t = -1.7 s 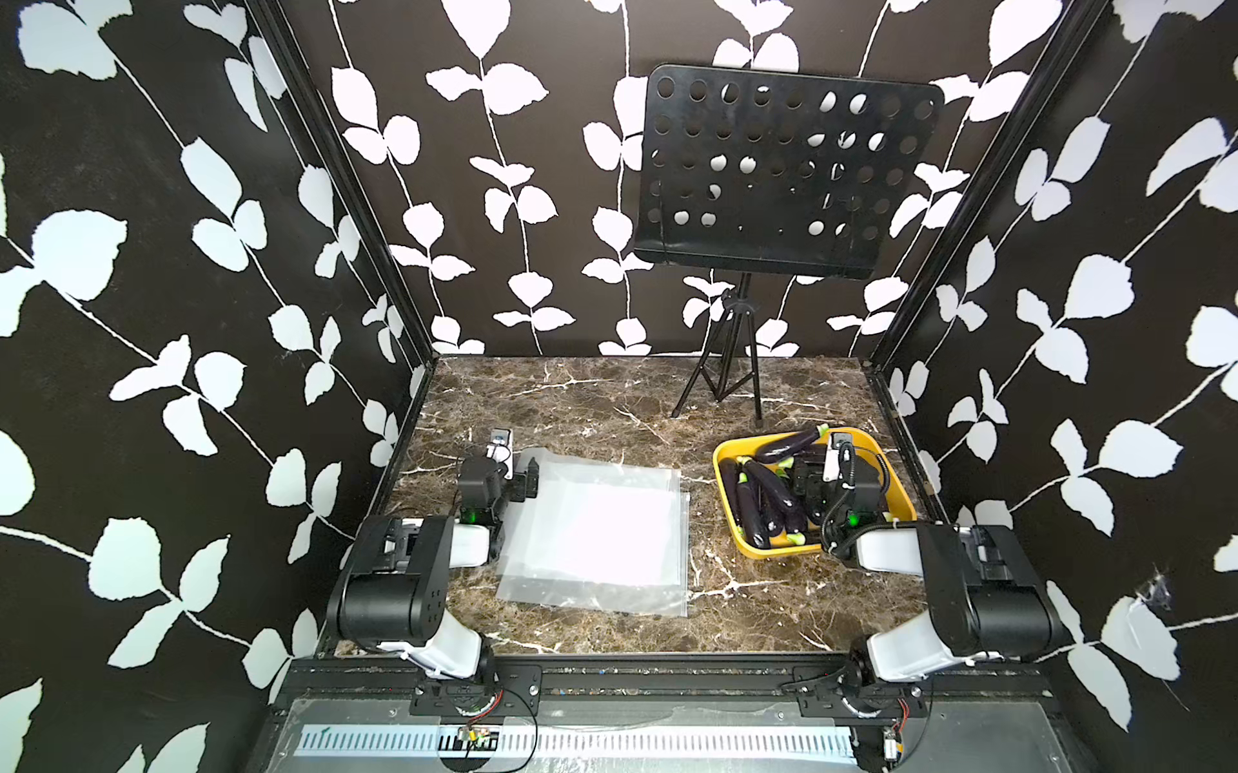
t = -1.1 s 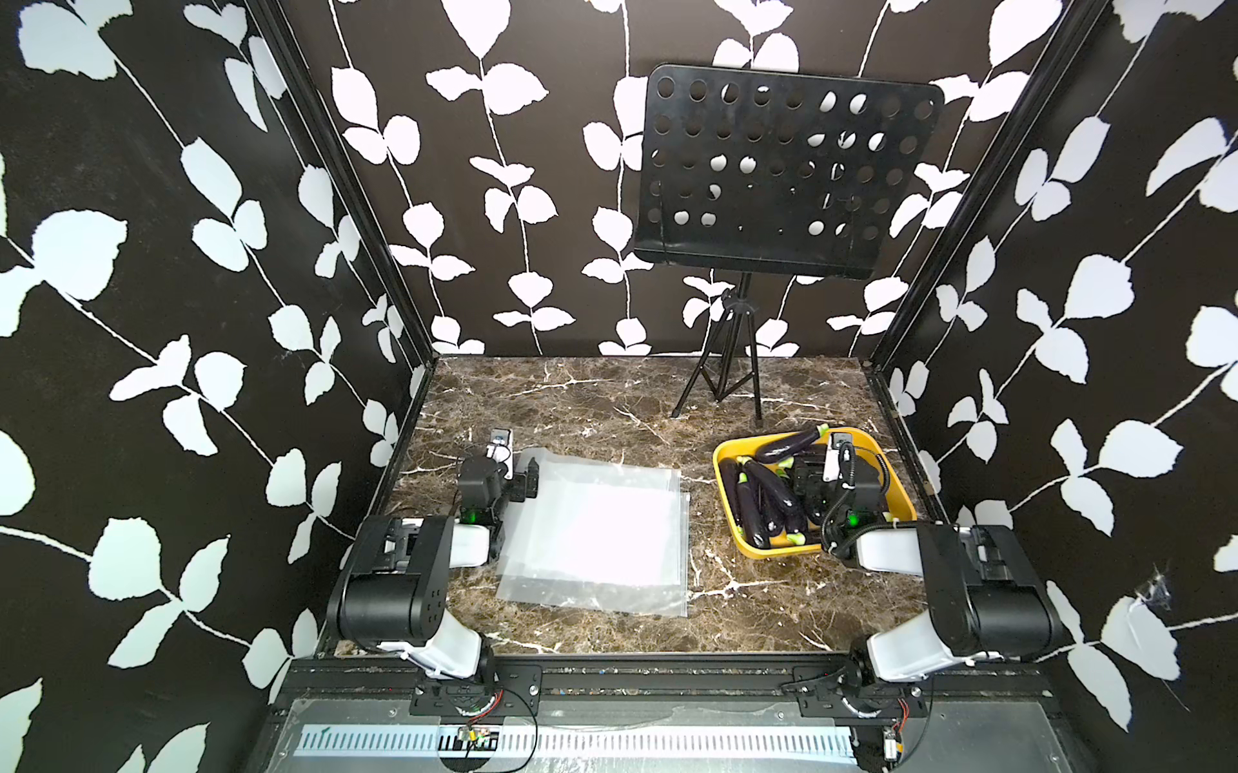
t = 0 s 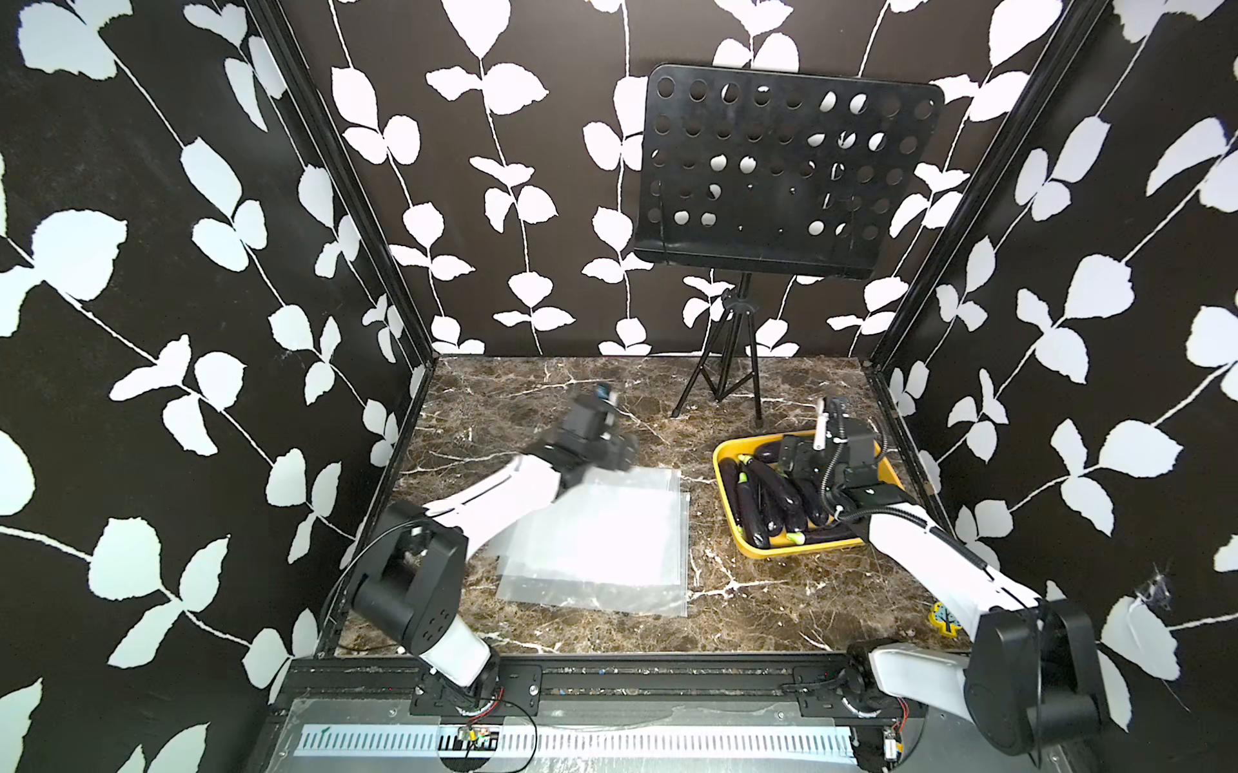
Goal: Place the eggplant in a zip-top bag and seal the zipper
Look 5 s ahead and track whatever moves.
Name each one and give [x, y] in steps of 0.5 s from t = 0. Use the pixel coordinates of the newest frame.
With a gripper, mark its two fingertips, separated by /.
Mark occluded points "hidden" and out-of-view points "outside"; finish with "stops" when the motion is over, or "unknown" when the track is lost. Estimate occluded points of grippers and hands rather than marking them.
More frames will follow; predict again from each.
clear zip-top bag: [596, 526] [594, 524] [592, 521] [590, 520] [589, 519] [585, 517] [576, 513] [568, 510] stops
left gripper: [632, 444]/[629, 456] [646, 477]/[639, 491] [659, 509]/[649, 525] [670, 535]/[658, 552] [672, 530]/[661, 550] [668, 525]/[657, 544] [663, 522]/[652, 541] [654, 520]/[643, 540] [647, 513]/[638, 533] stops
right gripper: [783, 441]/[799, 439] [777, 441]/[791, 438] [770, 441]/[784, 437] [764, 441]/[778, 437] [764, 441]/[778, 437] [763, 441]/[777, 437] [759, 443]/[772, 439] [747, 447]/[756, 446] [709, 460]/[712, 480] [674, 483]/[683, 502] [677, 477]/[685, 496]

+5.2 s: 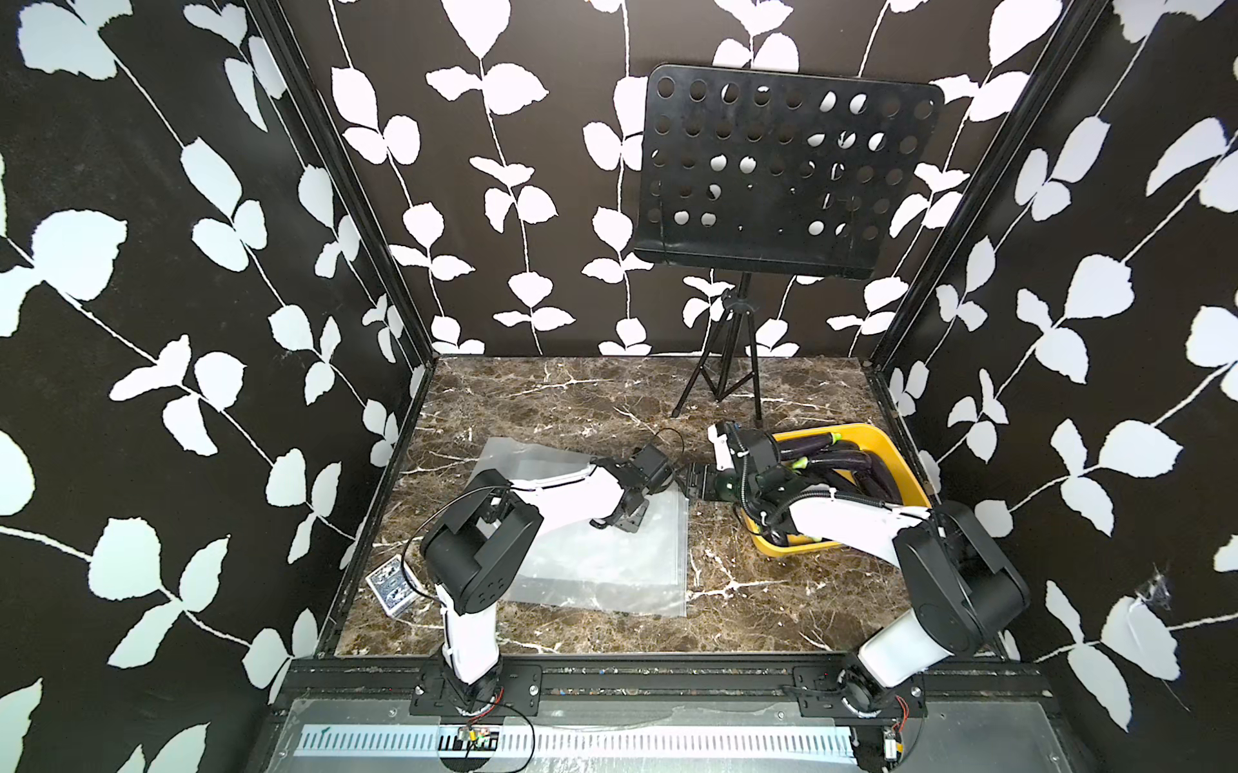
left gripper: [646, 512]/[634, 531] [642, 508]/[631, 528] [637, 511]/[627, 532] [630, 503]/[623, 524] [627, 494]/[623, 517] stops
right gripper: [679, 475]/[687, 495] [671, 475]/[681, 495] [675, 473]/[683, 494] [675, 472]/[684, 493] [672, 475]/[683, 496] [649, 480]/[662, 499] [630, 470]/[642, 487] stops

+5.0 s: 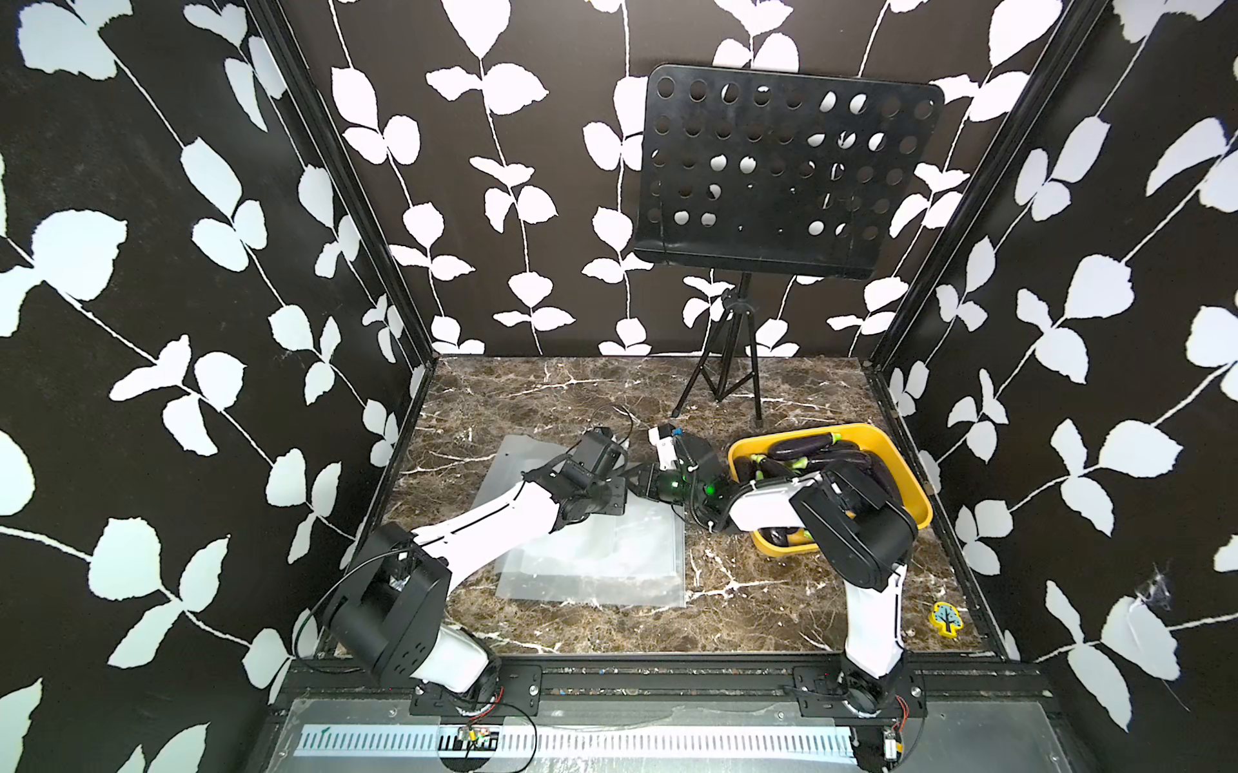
clear zip-top bag: [559, 504] [559, 504] [559, 504] [559, 504] [560, 502] [566, 495] [570, 495] [569, 497] [570, 495] [572, 493] [586, 494]
left gripper: [625, 487]/[621, 512] [625, 487]/[621, 512] [621, 489]/[617, 514] [621, 491]/[617, 516] [622, 495]/[617, 519] [625, 486]/[618, 508] [628, 480]/[622, 502] [629, 484]/[624, 504] [630, 486]/[624, 504] [633, 487]/[626, 504] [653, 485]/[646, 503]
right gripper: [623, 473]/[634, 491] [621, 475]/[633, 491] [619, 478]/[631, 493] [617, 479]/[631, 495] [620, 481]/[632, 496] [628, 482]/[639, 498] [636, 478]/[645, 493] [635, 474]/[644, 489] [633, 475]/[641, 490] [633, 476]/[641, 491] [653, 480]/[663, 496]

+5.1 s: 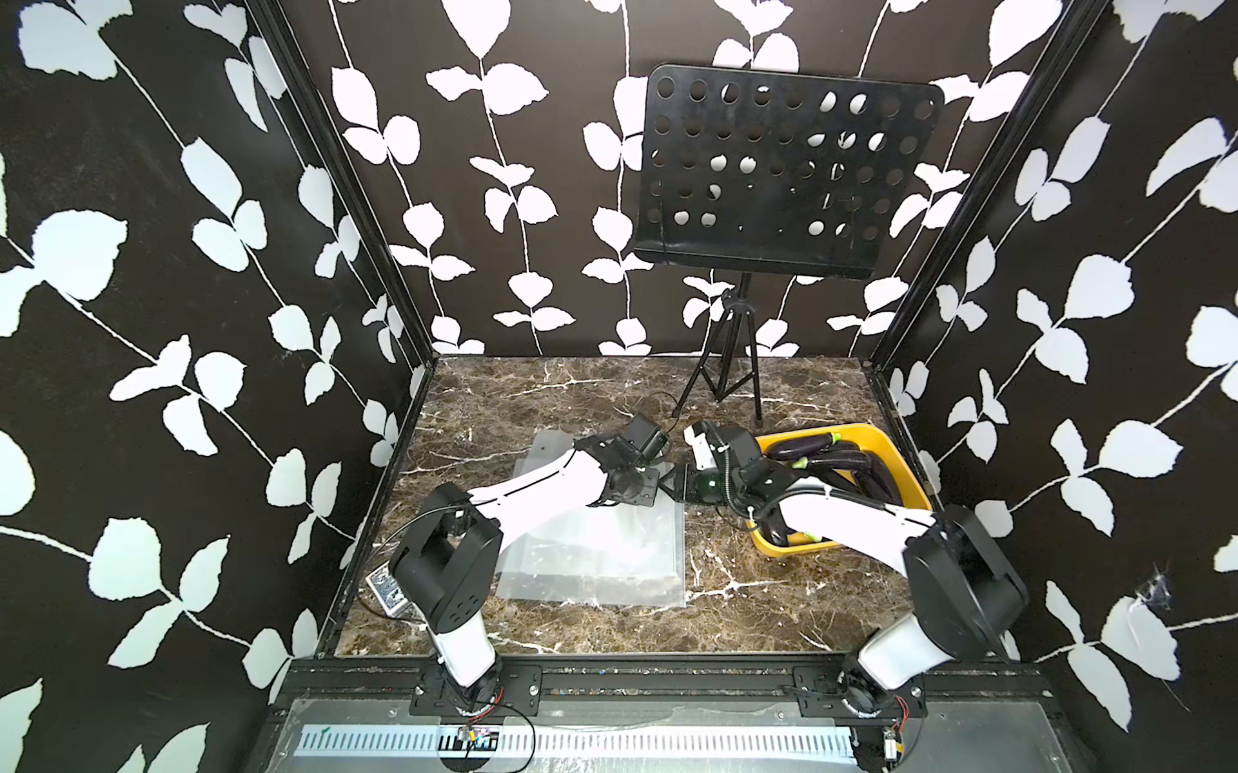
dark purple eggplant: [787, 479] [787, 479] [787, 479] [787, 479] [791, 481] [789, 481] [752, 474] [713, 459] [682, 444] [669, 452] [663, 468]
left gripper: [658, 485]/[652, 502] [665, 481]/[660, 501] [663, 481]/[658, 501] [660, 479]/[654, 499] [662, 477]/[656, 497] [663, 475]/[658, 495] [663, 474]/[659, 494] [665, 474]/[661, 494] [663, 472]/[660, 491] [657, 465]/[653, 483] [656, 460]/[652, 479]
right gripper: [658, 481]/[669, 497] [747, 470]/[752, 491] [772, 460]/[780, 477] [778, 452]/[797, 460] [772, 472]/[793, 470] [774, 477]/[795, 468] [746, 465]/[756, 474] [711, 451]/[715, 470] [678, 444]/[682, 461] [666, 455]/[671, 472] [662, 472]/[667, 487]

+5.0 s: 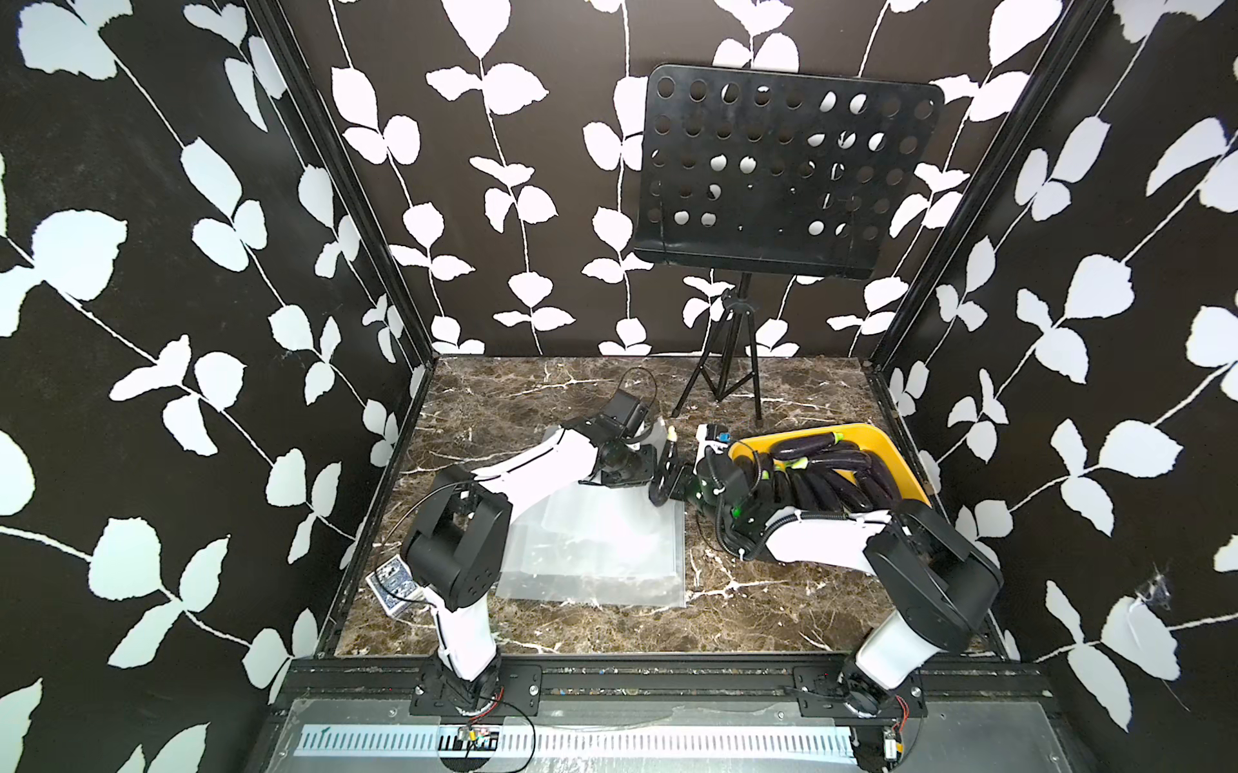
clear zip-top bag: [594, 493] [597, 493] [602, 493] [607, 491] [618, 489] [625, 490] [630, 491] [634, 491] [623, 506] stops
right gripper: [662, 472]/[667, 487] [659, 483]/[666, 500] [655, 470]/[659, 491] [644, 448]/[648, 470] [661, 450]/[663, 471] [670, 450]/[672, 472] [674, 449]/[676, 473] [687, 446]/[691, 472] [728, 418]/[733, 441] [691, 453]/[701, 475] [688, 456]/[682, 488]

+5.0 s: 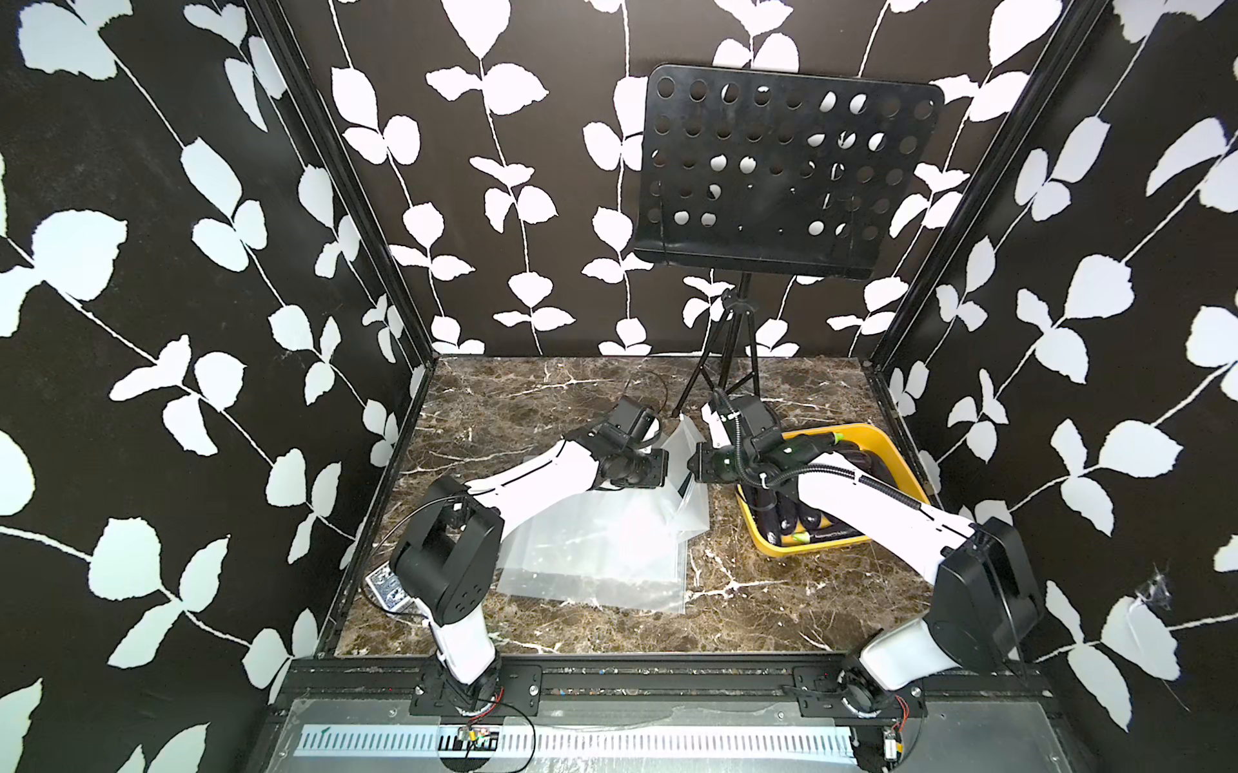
clear zip-top bag: [623, 502] [612, 470] [609, 492] [615, 503] stops
dark purple eggplant: [768, 508] [768, 508] [768, 508] [768, 508] [768, 508] [768, 508] [760, 490] [730, 449] [702, 446] [694, 458] [686, 470]
left gripper: [667, 462]/[663, 483] [646, 418]/[642, 443] [669, 436]/[663, 458] [683, 455]/[677, 476] [685, 458]/[680, 479] [686, 458]/[680, 479] [687, 458]/[681, 479] [686, 458]/[680, 479] stops
right gripper: [691, 458]/[683, 491] [658, 427]/[670, 447] [674, 441]/[686, 457] [702, 453]/[712, 470] [724, 469]/[737, 480] [743, 487]/[761, 491] [751, 482]/[768, 486] [727, 446]/[736, 458] [700, 444]/[707, 458] [692, 454]/[700, 469] [684, 465]/[692, 480]

